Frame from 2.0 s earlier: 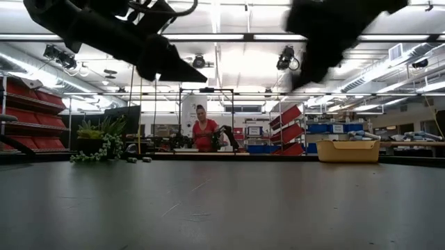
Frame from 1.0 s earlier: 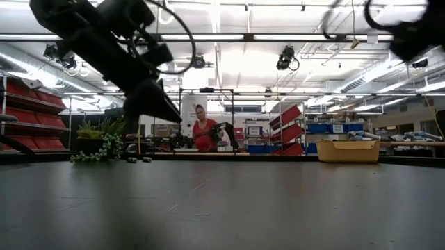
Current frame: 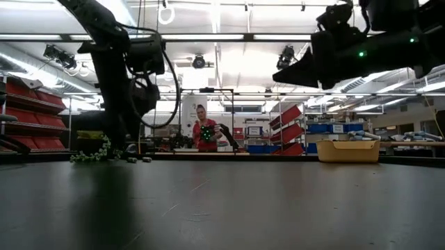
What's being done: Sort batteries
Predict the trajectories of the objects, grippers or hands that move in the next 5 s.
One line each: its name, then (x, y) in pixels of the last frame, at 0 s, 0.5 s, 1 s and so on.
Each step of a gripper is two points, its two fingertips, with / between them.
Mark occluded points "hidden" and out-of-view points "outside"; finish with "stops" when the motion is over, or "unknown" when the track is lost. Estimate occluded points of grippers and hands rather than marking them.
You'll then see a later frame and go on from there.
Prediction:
small dark battery: (132, 160) (131, 160) (130, 160) (141, 156) (188, 132) (226, 108) (244, 91) (251, 90) (261, 103) (340, 120) hidden
left gripper: (117, 150)/(136, 142) (121, 156)/(134, 150) (124, 162)/(132, 159) (139, 158)/(144, 156) (186, 136)/(191, 133) (225, 112)/(229, 109) (244, 95)/(247, 91) (245, 96)/(247, 93) (221, 114)/(224, 112) (187, 145)/(195, 141) (181, 147)/(189, 144)
right gripper: (274, 80)/(273, 76) (270, 79)/(269, 75) (266, 77)/(265, 73) (266, 87)/(265, 83) (257, 112)/(256, 109) (246, 118)/(245, 115) (237, 106)/(236, 102) (236, 106)/(235, 102) (251, 118)/(249, 114) (344, 133)/(340, 131) outside

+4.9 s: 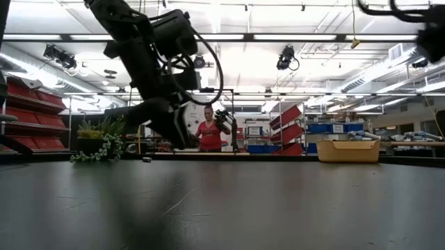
small grey battery: (147, 160) (147, 160) (147, 160) (147, 160) (147, 160) (147, 160) (147, 160) (147, 160) (185, 138) (224, 108) (250, 82)
left gripper: (181, 149)/(189, 145) (182, 140)/(190, 138) (151, 135)/(159, 129) (145, 142)/(154, 135) (142, 151)/(152, 145) (139, 160)/(150, 155) (139, 163)/(148, 160) (140, 163)/(147, 160) (181, 142)/(186, 139) (222, 116)/(225, 113) (249, 94)/(252, 90)
right gripper: outside outside outside (313, 65)/(311, 62) (288, 72)/(286, 68) (273, 75)/(272, 71) (273, 74)/(271, 70) (273, 74)/(271, 70) (263, 83)/(261, 78) (251, 82)/(250, 78) (242, 73)/(241, 69)

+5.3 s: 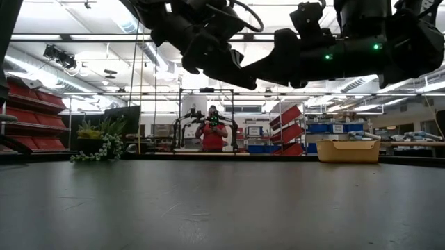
small grey battery: (252, 78) (328, 91) (403, 104) hidden hidden hidden hidden hidden hidden hidden hidden
left gripper: (252, 90)/(256, 85) (229, 94)/(234, 90) (206, 99)/(211, 94) (177, 90)/(183, 85) (173, 78)/(179, 74) (162, 56)/(164, 52) (153, 62)/(154, 58) (150, 73)/(151, 70) (140, 78)/(142, 75) (128, 77)/(130, 73) (125, 84)/(127, 81)
right gripper: (242, 73)/(241, 69) (324, 90)/(321, 86) (406, 107)/(401, 103) outside outside (384, 61)/(388, 49) (350, 67)/(354, 55) (335, 78)/(339, 68) (335, 73)/(338, 64) (339, 59)/(342, 49) (339, 56)/(343, 46)

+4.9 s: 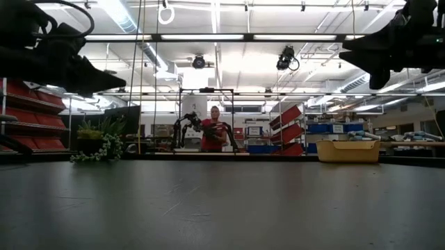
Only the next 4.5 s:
left gripper: (125, 85)/(127, 82) (125, 81)/(127, 78) (126, 72)/(127, 69) (127, 67)/(127, 64) stops

